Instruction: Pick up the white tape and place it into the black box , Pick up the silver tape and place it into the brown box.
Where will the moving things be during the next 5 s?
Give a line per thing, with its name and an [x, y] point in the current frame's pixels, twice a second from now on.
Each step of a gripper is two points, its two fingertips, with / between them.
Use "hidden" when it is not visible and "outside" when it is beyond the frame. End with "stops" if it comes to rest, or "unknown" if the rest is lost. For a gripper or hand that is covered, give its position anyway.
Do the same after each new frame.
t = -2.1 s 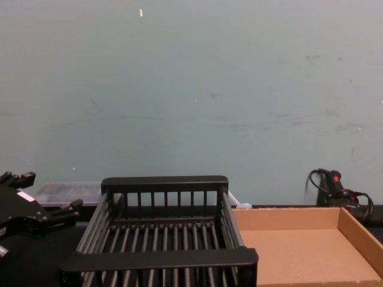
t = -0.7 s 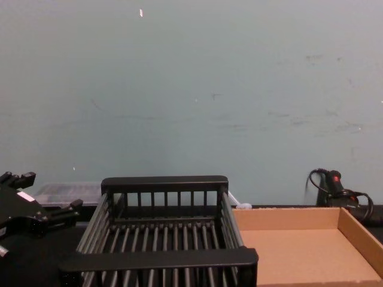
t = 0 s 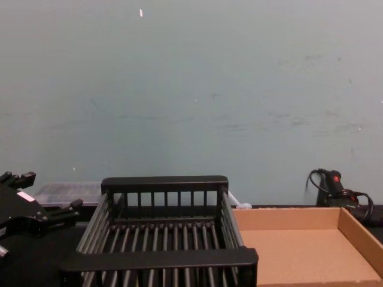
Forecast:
white tape roll: hidden hidden hidden [348, 245] [297, 224] [253, 210] [221, 203] [208, 225] [207, 250] stops
right gripper: outside outside outside [354, 223]/[358, 218] [304, 203]/[309, 198] [260, 189]/[265, 184] [230, 183]/[235, 178] [215, 183]/[225, 173] [210, 188]/[230, 169] [209, 190]/[239, 164] [240, 189]/[271, 162]

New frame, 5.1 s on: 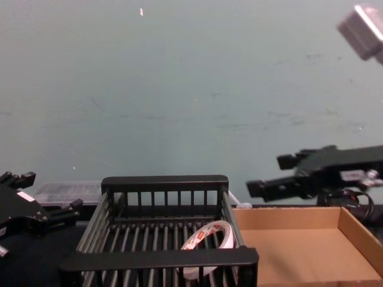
right gripper: [248, 188]/[278, 162] [296, 269]/[319, 230] [304, 286]/[325, 278] outside outside outside outside outside outside outside [313, 240]/[319, 233]

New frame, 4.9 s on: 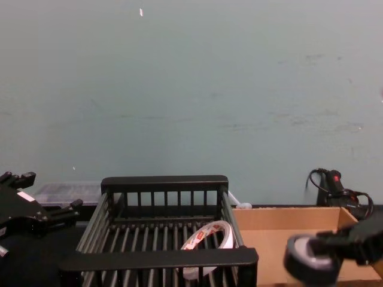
silver tape roll: [312, 261] [324, 224] [323, 225] [320, 267] stops
right gripper: [310, 246]/[317, 239] [323, 213]/[329, 206] [323, 214]/[329, 207] [319, 216]/[333, 204] [311, 220]/[345, 201] [308, 221]/[347, 200] [315, 207]/[354, 187] [330, 206]/[377, 182] [334, 208]/[382, 183] [336, 210]/[382, 184] [337, 212]/[382, 186]

